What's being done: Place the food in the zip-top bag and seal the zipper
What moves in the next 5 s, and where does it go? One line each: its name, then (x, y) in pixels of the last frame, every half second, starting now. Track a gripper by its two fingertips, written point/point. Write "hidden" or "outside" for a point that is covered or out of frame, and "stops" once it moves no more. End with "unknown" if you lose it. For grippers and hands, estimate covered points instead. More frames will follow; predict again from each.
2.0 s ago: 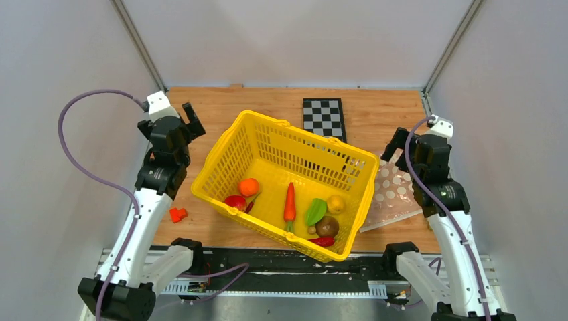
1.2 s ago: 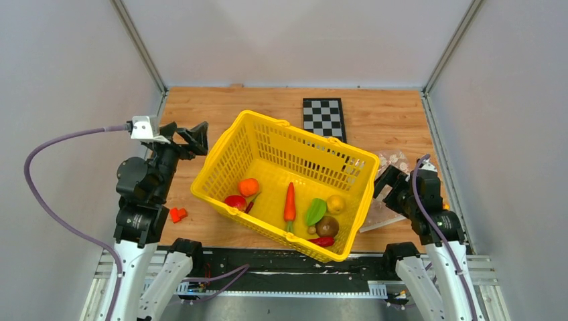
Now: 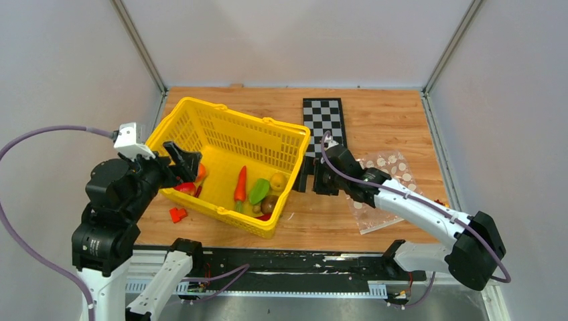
yellow plastic basket: (228, 165) (227, 165) (230, 155) (243, 138) (245, 133) stops
clear polka-dot zip-top bag: (384, 192) (384, 192) (384, 192) (384, 192) (384, 192) (381, 192) (357, 200) (335, 208) stops
orange toy carrot: (240, 188) (228, 188) (231, 179) (237, 161) (239, 156) stops
red toy apple: (185, 188) (185, 189) (196, 165) (207, 145) stops
round toy orange: (197, 172) (197, 171) (202, 158) (218, 134) (231, 123) (234, 119) (236, 124) stops
green toy leaf vegetable: (259, 191) (258, 190) (263, 182) (270, 169) (271, 164) stops
yellow toy lemon: (278, 182) (276, 182) (280, 176) (287, 165) stops
round brown toy fruit: (270, 204) (269, 203) (272, 195) (276, 182) (274, 177) stops
thin red chili pepper: (199, 190) (197, 189) hidden hidden (221, 146) stops
robot's left gripper: (172, 156)/(200, 152) (167, 200)/(194, 188) (195, 188)/(218, 178) (205, 155)/(228, 146) (189, 150)/(212, 141) (194, 153)/(218, 148) (209, 159)/(229, 158) (214, 168)/(232, 169) (213, 170)/(232, 173) (213, 170)/(233, 174) (211, 173)/(231, 178)
robot's right gripper: (291, 186)/(314, 189) (294, 184)/(317, 185) (295, 191)/(318, 191) (340, 179)/(363, 183) (349, 192)/(373, 198) (348, 194)/(358, 195) (329, 185)/(330, 186) (312, 171)/(319, 174) (326, 189)/(345, 188) (319, 222)/(337, 217) (314, 234)/(325, 224)

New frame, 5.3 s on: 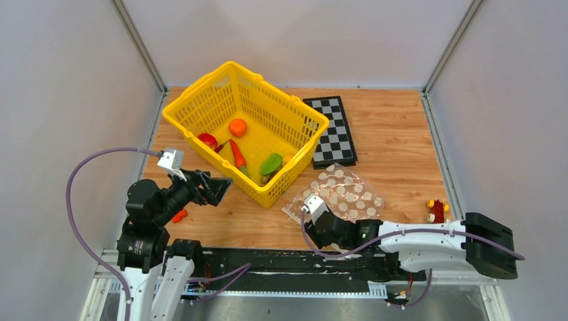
clear polka-dot zip-top bag: (335, 208) (339, 207) (343, 206) (344, 206) (346, 205) (352, 209) (355, 211) (355, 211) (353, 213) (350, 211) (353, 205)
robot's left gripper: (211, 172)/(231, 178) (210, 172)/(230, 177) (210, 172)/(231, 178) (212, 173)/(232, 179) (213, 174)/(233, 181) (217, 176)/(236, 185) (220, 174)/(238, 186) (217, 168)/(235, 182) (219, 170)/(236, 183) (246, 181)/(259, 199) (289, 197)/(306, 214)
robot's right gripper: (311, 234)/(321, 223) (313, 230)/(320, 222) (317, 223)/(317, 223) (313, 226)/(335, 212) (316, 223)/(326, 218) (317, 218)/(318, 217) (321, 205)/(324, 204) (315, 221)/(337, 213) (314, 206)/(315, 205) (316, 203)/(317, 203) (330, 195)/(331, 195)

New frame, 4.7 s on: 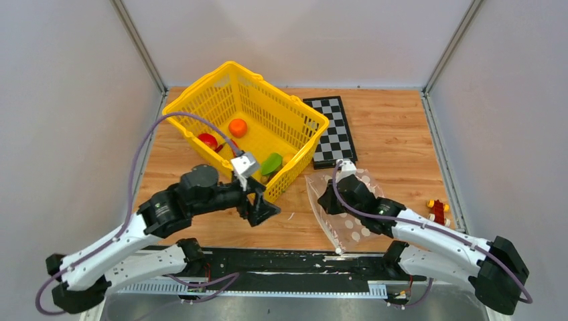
clear polka-dot zip-top bag: (349, 208) (355, 203) (355, 195) (353, 192) (351, 185) (349, 186) (349, 184) (348, 184) (347, 184) (355, 190) (354, 188)
robot's left gripper: (267, 189)/(280, 208) (301, 199)/(319, 214) (317, 198)/(331, 206) (329, 200)/(329, 200) (335, 193)/(335, 193) (336, 194)/(336, 194) (334, 192)/(334, 192) (335, 193)/(335, 193) (333, 191)/(333, 191) (318, 178)/(318, 178) (319, 175)/(334, 184)
robot's right gripper: (319, 200)/(320, 200) (334, 193)/(335, 193) (335, 185)/(335, 185) (341, 186)/(344, 186) (333, 185)/(342, 184) (331, 181)/(338, 180) (337, 182)/(342, 181) (337, 184)/(342, 183) (341, 187)/(342, 187) (362, 193)/(363, 193) (359, 192)/(360, 192)

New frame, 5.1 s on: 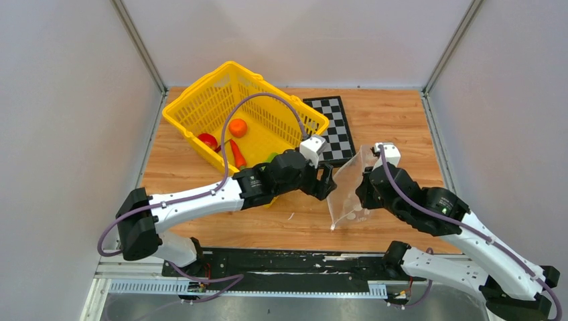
clear polka-dot zip-top bag: (353, 187) (355, 183) (353, 182) (354, 183) (355, 183) (355, 183) (353, 182) (349, 180) (343, 180) (336, 181) (332, 181)
orange toy carrot: (238, 156) (238, 156) (238, 156) (238, 156) (238, 156) (238, 157) (237, 146) (243, 135) (267, 141) (296, 152) (303, 156)
robot's left gripper: (317, 173)/(335, 184) (310, 159)/(331, 175) (237, 111)/(264, 108) (233, 129)/(256, 125) (227, 142)/(248, 140) (228, 152)/(241, 150) (234, 143)/(239, 142) (236, 118)/(241, 117) (273, 126)/(277, 127) (301, 140)/(305, 143) (315, 143)/(318, 147)
robot's right gripper: (358, 190)/(359, 190) (352, 183)/(353, 183) (348, 182)/(349, 182) (349, 183)/(350, 183) (349, 183)/(350, 183) (350, 183)/(351, 183) (348, 182)/(349, 182) (342, 181)/(342, 181) (335, 181)/(336, 180) (325, 180)/(325, 180) (322, 176)/(323, 176)

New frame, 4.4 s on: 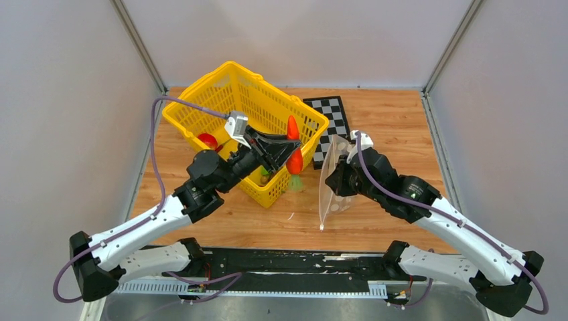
clear polka-dot zip-top bag: (337, 181) (333, 181) (329, 180) (324, 180) (323, 180) (326, 180) (330, 180) (330, 178) (331, 177) (335, 175) (336, 178)
orange toy carrot: (294, 152) (301, 155) (308, 158) (315, 161) (319, 164) (318, 165) (315, 166) (316, 168) (319, 174) (327, 175) (339, 196)
robot's left gripper: (297, 137)/(300, 140) (312, 143)/(316, 146) (316, 144)/(320, 147) (316, 147)/(319, 150) (323, 151)/(326, 155) (318, 151)/(321, 155) (312, 150)/(316, 153) (315, 148)/(320, 152) (325, 151)/(335, 159) (315, 155)/(330, 167) (324, 167)/(324, 167)
robot's right gripper: (327, 180)/(328, 180) (322, 177)/(323, 177) (322, 175)/(323, 175) (323, 174)/(323, 174) (322, 174)/(323, 174) (323, 175)/(324, 175) (324, 182)/(324, 182) (324, 180)/(325, 180) (325, 170)/(326, 170) (332, 172)/(332, 172) (340, 178)/(340, 178)

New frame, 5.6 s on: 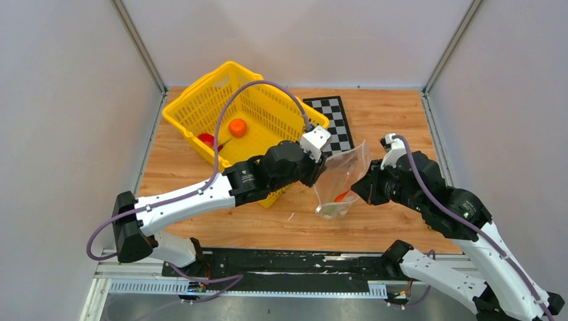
red toy apple: (207, 142) (207, 142) hidden hidden (207, 142) (207, 142) (210, 142) (212, 142) (221, 134) (233, 123) (271, 115)
thin red chili pepper: (221, 146) (221, 146) hidden (221, 146) (221, 146) (221, 146) (221, 147) (221, 148) (226, 157) stops
robot's left gripper: (320, 161)/(326, 166) (297, 150)/(318, 168) (241, 124)/(268, 127) (233, 136)/(257, 129) (214, 122)/(235, 115) (198, 131)/(218, 126) (196, 140)/(216, 135) (200, 144)/(217, 139) (209, 128)/(227, 120) (225, 118)/(244, 111) (266, 114)/(284, 115)
robot's right gripper: (353, 186)/(354, 186) (337, 184)/(338, 184) (331, 181)/(332, 181) (330, 179)/(331, 179) (332, 179)/(333, 179) (330, 180)/(331, 179) (329, 180)/(330, 180) (329, 180)/(330, 180) (329, 180)/(330, 180) (330, 179)/(330, 179) (329, 174)/(330, 174)

